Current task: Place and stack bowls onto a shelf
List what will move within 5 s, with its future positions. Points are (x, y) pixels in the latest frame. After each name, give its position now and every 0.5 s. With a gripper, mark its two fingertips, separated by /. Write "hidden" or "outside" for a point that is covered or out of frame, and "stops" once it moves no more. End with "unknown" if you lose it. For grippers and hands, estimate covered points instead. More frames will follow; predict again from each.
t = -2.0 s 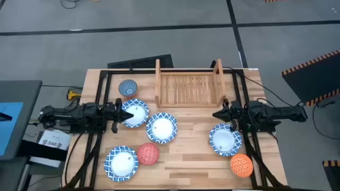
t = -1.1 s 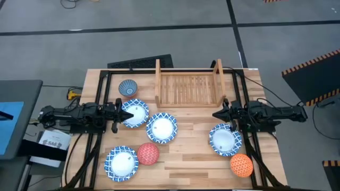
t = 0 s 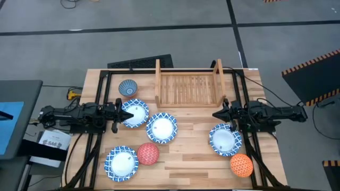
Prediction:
blue and white patterned plate: (225, 140) (225, 140) (225, 140) (225, 140) (225, 140) (226, 140) (227, 139) (226, 139) (209, 126) (191, 94) (197, 86)
robot's right gripper: (213, 115)/(213, 115) (213, 115)/(213, 115) (213, 115)/(213, 114) (226, 95)/(225, 95) (215, 145)/(216, 143) (214, 155)/(219, 152) (216, 154)/(221, 151) (218, 149)/(218, 149) (199, 145)/(199, 145) (192, 106)/(192, 106) (197, 96)/(197, 96)

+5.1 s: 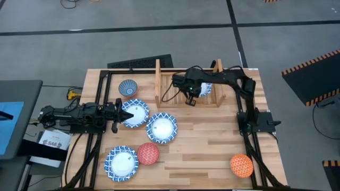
robot's left gripper: (134, 116)/(134, 116) (134, 116)/(134, 116) (134, 116)/(134, 116) (134, 116)/(134, 116) (134, 116)/(134, 116) (134, 116)/(134, 116) (128, 95)/(128, 95) (133, 94)/(135, 95) stops
robot's right gripper: (198, 95)/(198, 95) (200, 95)/(200, 95) (201, 98)/(202, 95) (196, 98)/(200, 91) (184, 124)/(185, 117) (184, 126)/(186, 119) (182, 121)/(184, 114) (181, 119)/(184, 113) stops

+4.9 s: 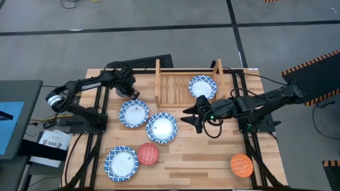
blue striped bowl: (125, 89) (131, 93) (166, 112) (185, 100) (182, 89) (178, 88) (173, 87) stops
robot's left gripper: (133, 94)/(133, 94) (136, 103)/(136, 103) (170, 124)/(170, 124) (188, 108)/(188, 108) (182, 95)/(182, 95) (176, 94)/(176, 95) (177, 92)/(178, 94) (180, 86)/(184, 91) (183, 76)/(186, 81) (164, 98)/(164, 105) (141, 93)/(141, 100)
robot's right gripper: (181, 119)/(183, 112) (181, 106)/(184, 100) (196, 81)/(197, 77) (216, 71)/(216, 67) (208, 78)/(208, 73) (208, 79)/(208, 74) (208, 80)/(208, 75) (208, 80)/(208, 75) (207, 81)/(207, 76) (206, 90)/(206, 84) (201, 91)/(202, 88)

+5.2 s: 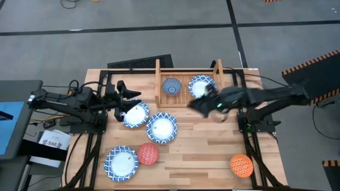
blue and white patterned plate: (161, 128) (161, 128) (161, 128) (161, 128) (161, 127) (165, 123) (181, 110) (196, 97) (205, 89) stops
robot's right gripper: (186, 107)/(188, 104) (173, 145)/(173, 136) (171, 148)/(168, 139) (172, 144)/(169, 136) (171, 141)/(169, 136) (171, 139)/(171, 137) (186, 132)/(186, 132) (203, 106)/(203, 106) (206, 99)/(206, 99) (203, 100)/(203, 100) (201, 98)/(202, 97)

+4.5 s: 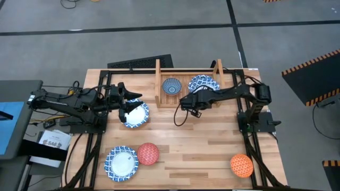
robot's left gripper: (142, 95)/(143, 101) (142, 95)/(143, 101) (142, 95)/(143, 101) (142, 95)/(143, 101) (142, 94)/(143, 100) (142, 94)/(143, 100) (142, 94)/(143, 100) (142, 94)/(143, 101) (144, 115)/(144, 121) (139, 141)/(141, 146) (140, 145)/(143, 150)
robot's right gripper: (203, 100)/(203, 100) (201, 98)/(202, 97) (199, 99)/(202, 92) (206, 100)/(210, 96) (209, 99)/(209, 99) (208, 99)/(208, 99) (199, 115)/(199, 115) (194, 116)/(195, 116) stops

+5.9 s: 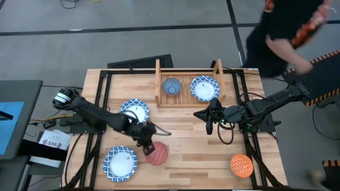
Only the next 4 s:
red patterned bowl: (156, 153) (166, 108) (172, 81) (173, 82) (173, 83) stops
robot's left gripper: (154, 143)/(154, 143) (168, 95)/(168, 95) (166, 69)/(166, 69) (171, 71)/(171, 71) (169, 74)/(169, 74) (169, 77)/(169, 77) (168, 77)/(169, 77) (170, 74)/(171, 76) (171, 73)/(172, 74)
robot's right gripper: (194, 114)/(194, 114) (193, 110)/(194, 109) (193, 106)/(193, 106) stops

